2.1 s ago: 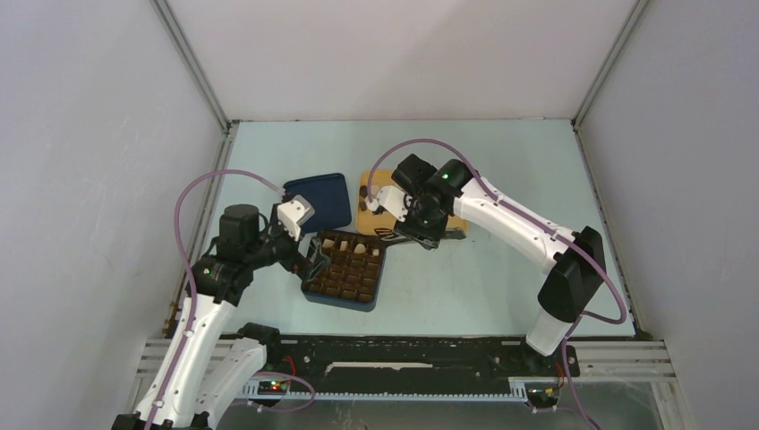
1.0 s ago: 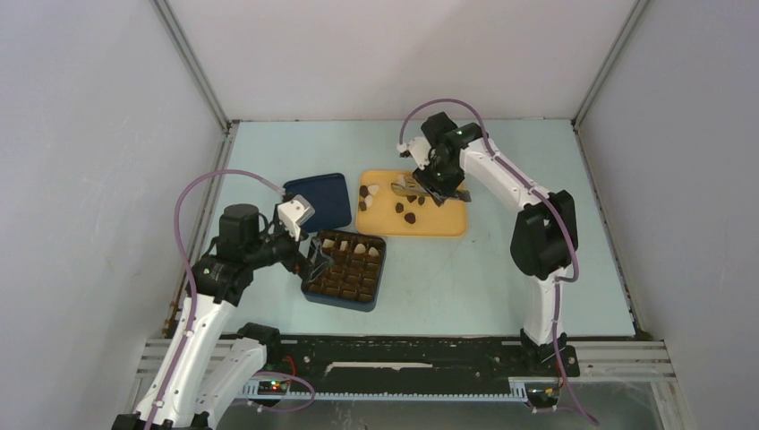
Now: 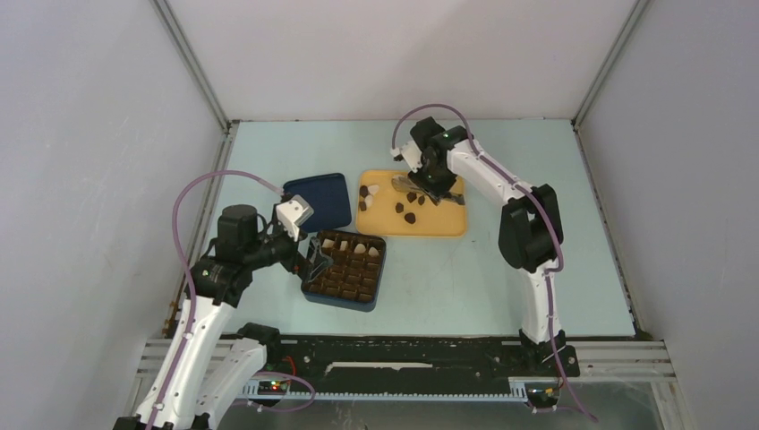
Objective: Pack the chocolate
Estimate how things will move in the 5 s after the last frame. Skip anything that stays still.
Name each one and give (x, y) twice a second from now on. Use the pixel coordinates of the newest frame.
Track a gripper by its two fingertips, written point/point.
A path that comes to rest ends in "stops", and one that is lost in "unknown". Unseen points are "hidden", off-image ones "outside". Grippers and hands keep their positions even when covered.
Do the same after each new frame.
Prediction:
metal tongs: (427, 190) (402, 216) (376, 233) (363, 239) (362, 244) (372, 229) (391, 203) (409, 191) stops
white chocolate: (401, 179) (366, 215) (333, 240) (322, 248) (323, 256) stops
robot's left gripper: (308, 236)/(331, 258) (307, 236)/(330, 257) (283, 227)/(313, 243) (256, 224)/(291, 233) (257, 224)/(291, 232) (259, 223)/(293, 233) (260, 223)/(294, 232) stops
robot's right gripper: (436, 203)/(441, 197) (427, 216)/(431, 209) (385, 240)/(386, 233) (376, 251)/(377, 244) (375, 252)/(377, 242) (378, 248)/(380, 238) (402, 214)/(406, 205) (421, 201)/(426, 193) (413, 198)/(420, 189) (411, 202)/(418, 194) (416, 207)/(422, 200)

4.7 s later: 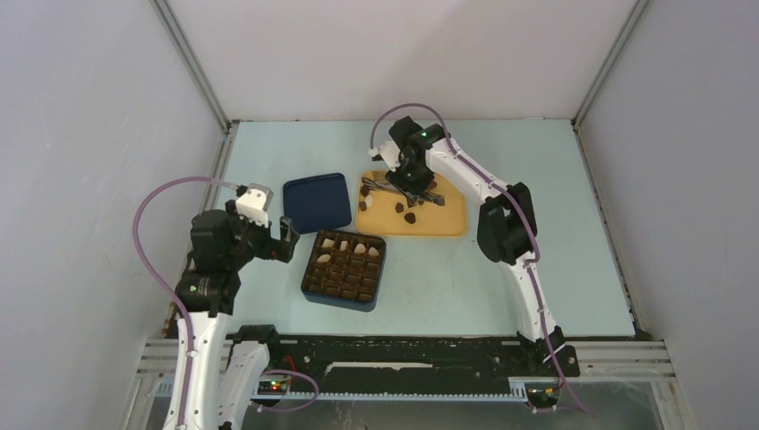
metal tongs: (403, 190) (406, 193) (413, 195) (401, 224) (399, 244) (401, 243) (405, 236) (416, 211) (424, 191) (426, 180) (424, 182)
white chocolate: (370, 183) (371, 183) (380, 186) (356, 219) (354, 247) (355, 257) (356, 261) stops
robot's left gripper: (264, 223)/(297, 233) (265, 224)/(298, 235) (265, 224)/(298, 235) (271, 227)/(303, 238) (273, 227)/(304, 239) (273, 227)/(304, 239) (274, 227)/(305, 239) (280, 229)/(310, 241) (291, 231)/(318, 245) stops
robot's right gripper: (413, 203)/(420, 195) (417, 207)/(423, 200) (423, 207)/(428, 202) (416, 232)/(420, 224) (410, 256)/(411, 248) (414, 262)/(416, 251) (414, 257)/(416, 247) (426, 223)/(429, 216) (442, 193)/(448, 186) (436, 190)/(443, 183) (434, 196)/(440, 189)

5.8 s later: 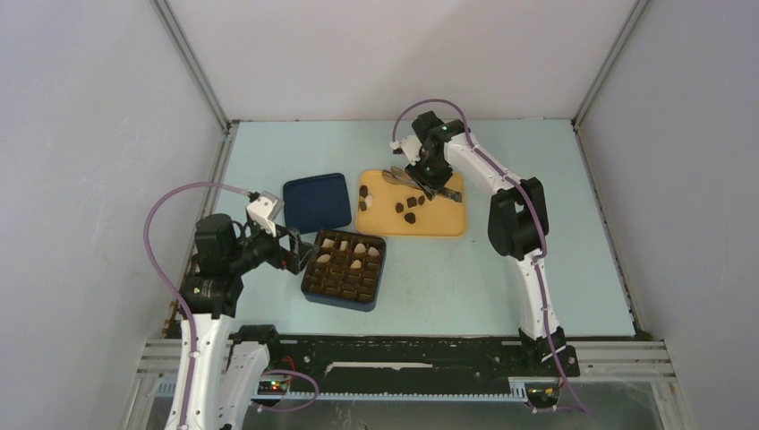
metal tongs: (421, 184) (421, 190) (416, 222) (414, 247) (416, 255) (428, 237) (445, 220) (448, 215) (443, 214) stops
white chocolate: (390, 175) (388, 181) (375, 220) (370, 251) (372, 264) stops
robot's right gripper: (430, 198)/(436, 191) (428, 202)/(432, 197) (429, 228)/(433, 222) (427, 260)/(429, 253) (429, 266)/(432, 256) (433, 254)/(437, 246) (459, 231)/(466, 222) (457, 231)/(464, 222) (452, 226)/(457, 219) stops

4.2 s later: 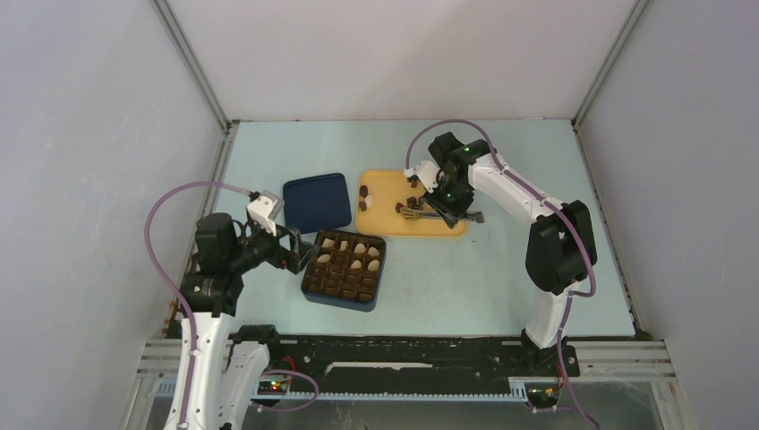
metal tongs: (441, 214) (439, 215) (439, 215) (439, 214) (440, 216) (440, 216) (444, 213) (443, 198) (418, 193) (406, 194) (403, 193)
white chocolate: (324, 258) (324, 258) (324, 258) (324, 258) (324, 258) (324, 257) (320, 245) (318, 240) (323, 255) (330, 260) (333, 259)
robot's left gripper: (291, 231)/(317, 245) (291, 231)/(317, 245) (286, 234)/(311, 239) (305, 245)/(318, 247) (314, 250)/(319, 251) (318, 248)/(318, 248) (315, 234)/(315, 234) (311, 231)/(311, 231) (314, 246)/(314, 246) (323, 251)/(323, 251) (321, 252)/(328, 251)
robot's right gripper: (451, 226)/(456, 219) (449, 226)/(453, 220) (449, 224)/(454, 217) (450, 227)/(454, 221) (448, 229)/(454, 221) (449, 229)/(455, 221) (452, 226)/(459, 218) (453, 215)/(459, 206) (422, 193)/(427, 186) (416, 206)/(421, 198) (413, 207)/(419, 200)

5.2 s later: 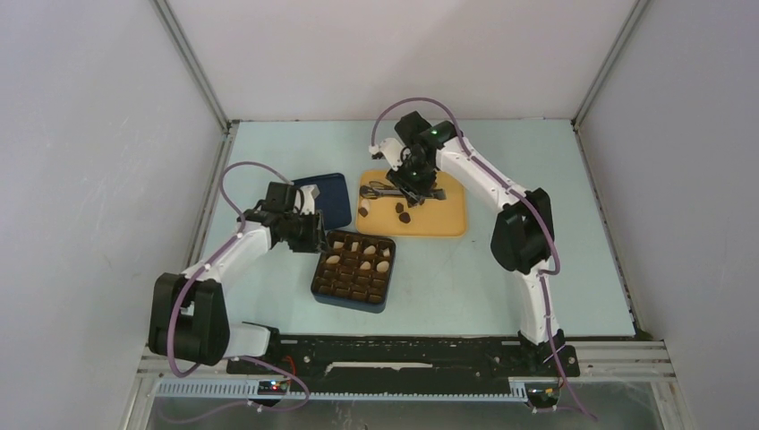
metal tongs: (402, 192) (399, 196) (398, 203) (401, 208) (402, 217) (391, 244) (395, 243) (432, 210) (441, 218) (435, 218) (411, 229)
white chocolate: (364, 204) (364, 203) (364, 203) (362, 206) (359, 216) (349, 254) (347, 261) stops
round dark chocolate: (404, 217) (404, 217) (404, 217) (404, 217) (404, 217) hidden hidden (404, 217) (404, 217) (399, 215) (364, 228)
robot's left gripper: (320, 250)/(328, 249) (319, 248)/(328, 247) (318, 246)/(328, 246) (316, 242)/(326, 242) (310, 239)/(321, 239) (305, 238)/(317, 238) stops
robot's right gripper: (411, 204)/(417, 197) (409, 209)/(414, 201) (409, 215)/(414, 207) (414, 214)/(418, 208) (412, 232)/(414, 226) (403, 255)/(405, 248) (404, 257)/(406, 245) (438, 221)/(444, 212) (451, 231)/(458, 221) (447, 229)/(451, 223) (425, 237)/(427, 230)

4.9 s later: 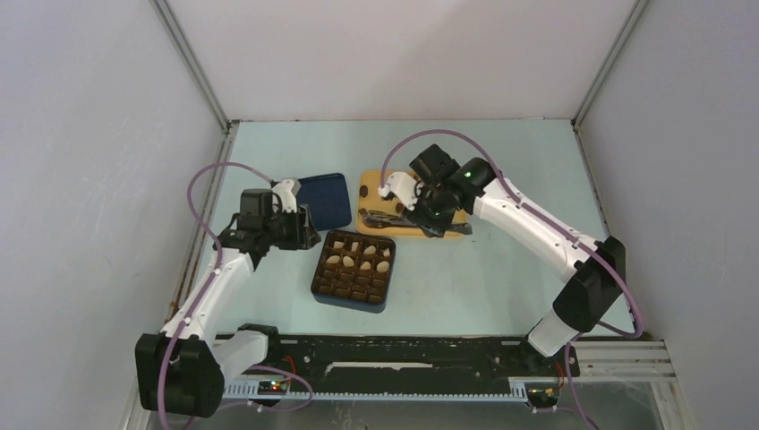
metal tongs: (416, 225) (387, 247) (373, 255) (380, 239) (398, 212) (402, 211) (402, 212) (408, 219) (399, 249) (394, 257) (393, 253)
round dark chocolate: (370, 222) (340, 254) (328, 268) stops
small dark chocolate: (363, 213) hidden hidden hidden (363, 213) (363, 213) (366, 212) (368, 218) (351, 257) (349, 271) (345, 277)
robot's right gripper: (428, 234)/(430, 227) (395, 263)/(396, 255) (384, 266)/(386, 255) (386, 259)/(388, 249) (415, 216)/(420, 205) (412, 224)/(417, 215) (409, 221)/(412, 215) (422, 221)/(424, 216) (409, 261)/(409, 255) (406, 265)/(406, 256) (407, 247)/(408, 238)

